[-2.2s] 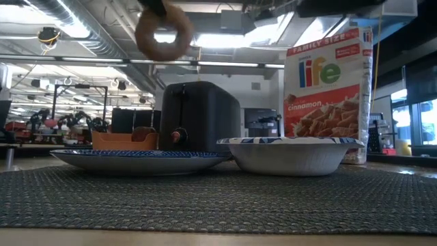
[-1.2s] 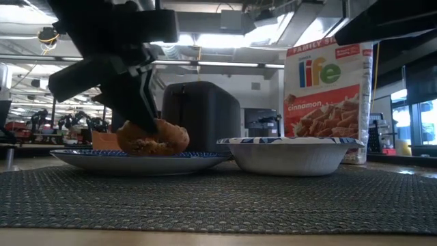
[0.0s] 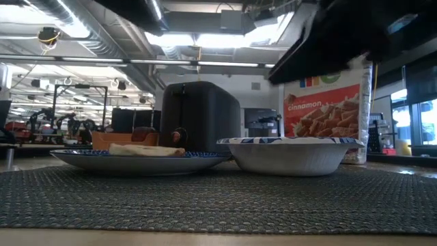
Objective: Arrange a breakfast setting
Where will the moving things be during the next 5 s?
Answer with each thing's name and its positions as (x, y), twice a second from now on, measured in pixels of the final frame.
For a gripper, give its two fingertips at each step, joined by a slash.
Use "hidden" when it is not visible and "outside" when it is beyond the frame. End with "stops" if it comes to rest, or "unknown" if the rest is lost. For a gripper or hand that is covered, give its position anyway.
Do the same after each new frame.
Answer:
red apple: (144, 139) (144, 139) (144, 139) (144, 139) (144, 139) (143, 138) (137, 137) (137, 137) (138, 123) (139, 110) (142, 92)
robot's left gripper: (165, 44)/(162, 44) (141, 73)/(146, 81) (138, 97)/(145, 106) (136, 118)/(151, 121) (142, 126)/(157, 128) (141, 135)/(157, 136) (141, 137)/(154, 137) (142, 136)/(153, 137) (141, 125)/(152, 125) (143, 107)/(152, 106) (148, 90)/(154, 84)
robot's right gripper: (268, 84)/(270, 77) (254, 104)/(255, 92) (256, 110)/(255, 101) (256, 111)/(255, 102) (256, 111)/(255, 103) (256, 111)/(255, 102) (256, 111)/(255, 103) (256, 111)/(255, 103) (256, 111)/(256, 103) (256, 111)/(256, 103) (267, 87)/(264, 80)

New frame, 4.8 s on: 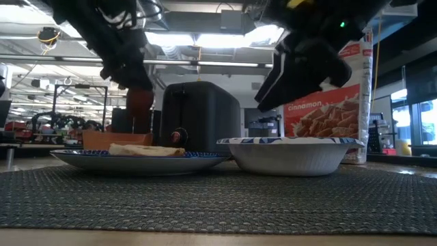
red apple: (140, 102) (146, 77) (190, 72) (209, 112) (211, 132) (212, 141) stops
black toaster: (200, 121) (200, 121) (200, 121) (202, 121) (206, 121) (212, 121) stops
robot's left gripper: (146, 98)/(154, 94) (156, 76)/(159, 66) (195, 71)/(199, 59) (215, 106)/(223, 97) (213, 125)/(222, 119) (215, 135)/(224, 131) (214, 136)/(225, 131) (214, 138)/(226, 131) (212, 123)/(224, 115) (204, 86)/(211, 72) (200, 60)/(200, 37)
robot's right gripper: (259, 109)/(258, 101) (285, 62)/(281, 59) (301, 85)/(298, 78) (305, 95)/(303, 86) (303, 93)/(302, 85) (303, 93)/(301, 85) (303, 92)/(301, 85) (301, 90)/(300, 83) (301, 91)/(300, 84) (300, 83)/(299, 77) (294, 63)/(293, 61)

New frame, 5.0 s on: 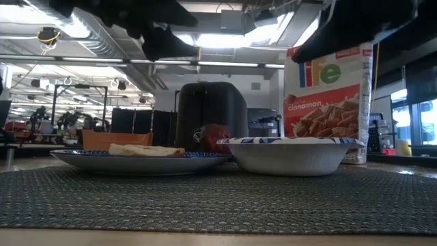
robot's left gripper: (200, 60)/(200, 37) (193, 47)/(188, 19) (194, 62)/(184, 37) (203, 72)/(195, 45) (196, 57)/(182, 19) (194, 56)/(180, 17) (194, 58)/(185, 21) stops
robot's right gripper: (294, 63)/(293, 61) (289, 53)/(288, 55) (293, 55)/(287, 59) outside/(341, 23) outside outside outside outside outside outside outside

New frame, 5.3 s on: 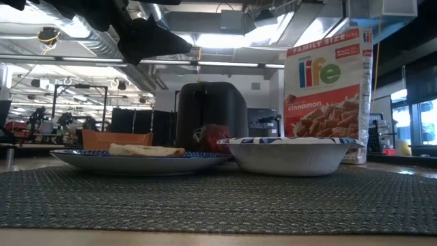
metal spoon: hidden hidden hidden (302, 16) hidden hidden hidden hidden hidden (251, 55) (251, 62)
robot's left gripper: (194, 58)/(186, 21) (195, 57)/(186, 20) (200, 41)/outside (202, 44)/(198, 8) outside outside outside outside outside (200, 28)/(201, 27) (200, 29)/(200, 29)
robot's right gripper: outside outside outside outside outside outside outside outside outside (241, 12)/(243, 25) (203, 14)/(207, 23)

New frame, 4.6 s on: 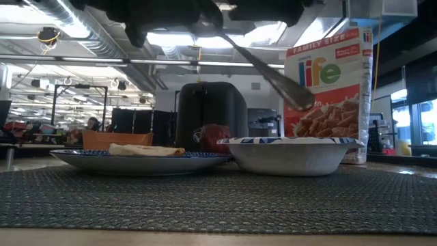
metal spoon: (253, 59) (250, 63) (252, 66) (301, 65) (364, 90) (390, 127) (392, 155) (392, 164) (392, 171) stops
robot's left gripper: (201, 29)/(201, 28) (199, 29)/(199, 29) (199, 30)/(199, 29) (189, 29)/(188, 16) (181, 30)/(179, 18) (181, 30)/(180, 18) (181, 31)/(179, 19) (181, 31)/(179, 19) (181, 32)/(179, 20) (181, 22)/(178, 8) outside
robot's right gripper: (229, 7)/(232, 21) (202, 12)/(206, 21) (205, 25)/(205, 25) (235, 26)/(235, 26) (331, 67)/(331, 67) (358, 119)/(358, 119) (351, 147)/(351, 147) (357, 155)/(357, 155) (356, 154)/(362, 157) (348, 127)/(353, 132) (326, 67)/(323, 71)

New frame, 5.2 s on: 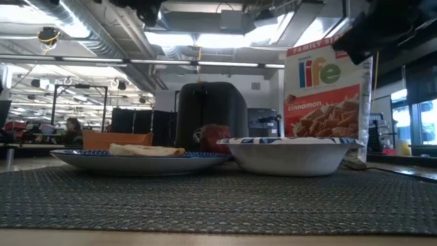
robot's left gripper: (182, 1)/(181, 0) (149, 17)/(149, 16) (134, 54)/(134, 54) (123, 54)/(123, 54) (115, 57)/(115, 57) (119, 66)/(119, 66) stops
robot's right gripper: (333, 48)/(332, 48) (365, 26)/(364, 26) (374, 39)/(374, 39) (370, 41)/(370, 42) (371, 41)/(371, 41) (369, 42)/(369, 42) (353, 56)/(353, 56) stops

